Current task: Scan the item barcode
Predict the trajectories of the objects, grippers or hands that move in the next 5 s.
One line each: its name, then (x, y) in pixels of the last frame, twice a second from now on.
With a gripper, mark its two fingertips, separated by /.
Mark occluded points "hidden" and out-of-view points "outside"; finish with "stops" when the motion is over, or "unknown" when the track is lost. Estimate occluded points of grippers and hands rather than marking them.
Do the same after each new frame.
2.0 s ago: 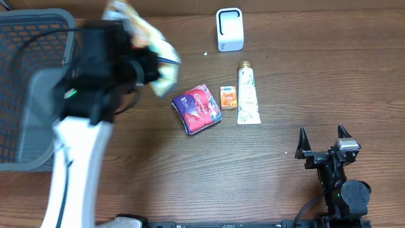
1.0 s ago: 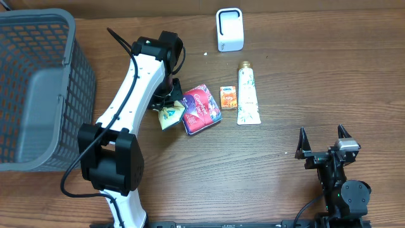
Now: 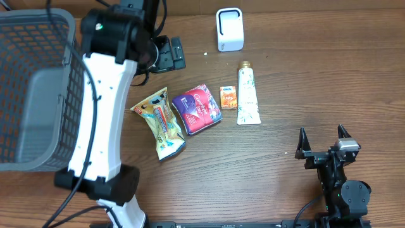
white tube with gold cap: (248, 94) (248, 94) (248, 94) (248, 94) (248, 94) (248, 94) (248, 94) (248, 94) (248, 94) (257, 93) (263, 91)
robot's left gripper: (141, 72)/(178, 62) (145, 97)/(185, 93) (165, 95)/(199, 92) (166, 96)/(200, 92) (166, 96)/(200, 92) (166, 96)/(200, 92) (166, 95)/(200, 92) (146, 91)/(180, 80) (132, 90)/(164, 74) (135, 92)/(166, 77) (143, 93)/(172, 78)
robot's right gripper: (302, 128)/(338, 126) (302, 128)/(338, 126) (302, 128)/(338, 126) (306, 125)/(344, 117) (300, 122)/(340, 104) (263, 79)/(283, 73) (261, 78)/(289, 80) (244, 74)/(267, 72) (237, 91)/(261, 85) (252, 87)/(270, 83) (251, 88)/(271, 83)

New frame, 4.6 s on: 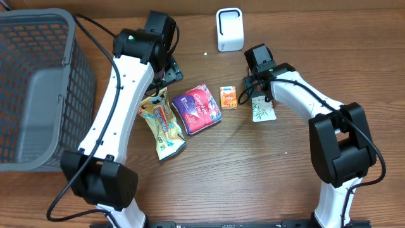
white tube with gold cap: (259, 92) (263, 91) (269, 83) (276, 64) (283, 46) (284, 45) (282, 39) (261, 31) (237, 28) (231, 30) (255, 34)
robot's right gripper: (253, 88)/(273, 83) (254, 88)/(272, 84) (263, 84)/(267, 84) (268, 59)/(270, 60) (280, 43)/(280, 44) (280, 42)/(280, 43) (279, 31)/(279, 33) (264, 22)/(265, 23) (226, 21)/(228, 21) (232, 27)/(234, 27) (232, 29)/(234, 29)

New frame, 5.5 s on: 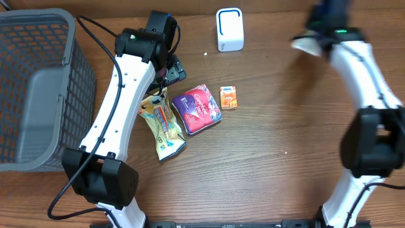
white tube with gold cap: (315, 37) (397, 94) (397, 108) stops
small orange tissue pack: (228, 98) (228, 98) (228, 98) (228, 98) (228, 98) (228, 98) (228, 98) (228, 98) (232, 93) (245, 73) (251, 65)
robot's right gripper: (332, 17)/(334, 18) outside outside (388, 58)/(396, 71) (286, 55)/(295, 60) (235, 79)/(246, 80) (234, 91)/(245, 93) (230, 94)/(240, 97) (233, 99)/(234, 99) (256, 73)/(256, 73) (258, 69)/(258, 69)

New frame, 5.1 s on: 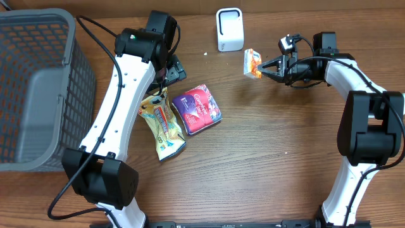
small orange tissue pack: (252, 63) (269, 91) (275, 92) (275, 92) (274, 92) (260, 86) (246, 89) (245, 102) stops
robot's right gripper: (258, 69)/(258, 69) (275, 94)/(275, 94) (275, 89)/(287, 91) (264, 94)/(276, 91) (265, 93)/(276, 91) (263, 88)/(263, 88) (236, 98)/(236, 98) (272, 94)/(280, 98) (265, 84)/(273, 86) (246, 99)/(249, 98) (253, 102)/(255, 102)

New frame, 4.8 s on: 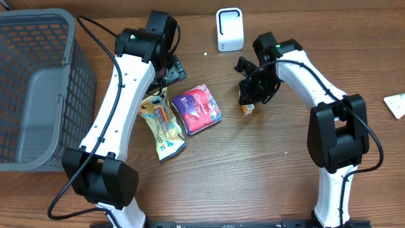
small orange tissue pack: (246, 102) (251, 100) (250, 100) (249, 99) (253, 84) (255, 60) (247, 50) (244, 47) (258, 54) hidden hidden
robot's right gripper: (242, 104)/(245, 103) (263, 100)/(268, 100) (249, 99)/(261, 98) (253, 103)/(257, 102) (254, 91)/(254, 91) (261, 62)/(261, 62) (247, 55)/(247, 55) (247, 53)/(247, 53) (268, 55)/(268, 55) (248, 16)/(249, 16) (240, 24)/(240, 24)

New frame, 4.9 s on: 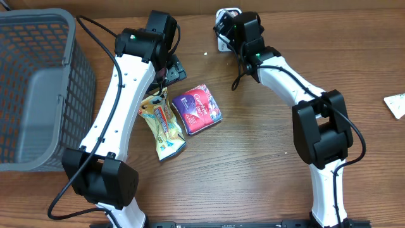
white tube with gold cap: (397, 105) (397, 105) (397, 105) (397, 105) (398, 107) (401, 114) (403, 118) (402, 118) hidden (402, 118) (402, 118)
small orange tissue pack: hidden hidden (270, 4) hidden hidden hidden hidden (402, 85) hidden (401, 85) (401, 85)
robot's left gripper: (143, 93)/(173, 78) (143, 93)/(173, 78) (143, 93)/(173, 78) (143, 93)/(173, 78) (143, 93)/(173, 78) (143, 93)/(173, 78) (143, 93)/(173, 78) (143, 93)/(173, 78) (143, 93)/(173, 78) (143, 93)/(173, 78) (156, 91)/(186, 75)
robot's right gripper: (241, 25)/(241, 25) (237, 21)/(237, 21) (256, 6)/(256, 6) (363, 38)/(363, 38) outside outside outside outside (313, 30)/(326, 47) (237, 62)/(262, 66) (258, 56)/(284, 63)

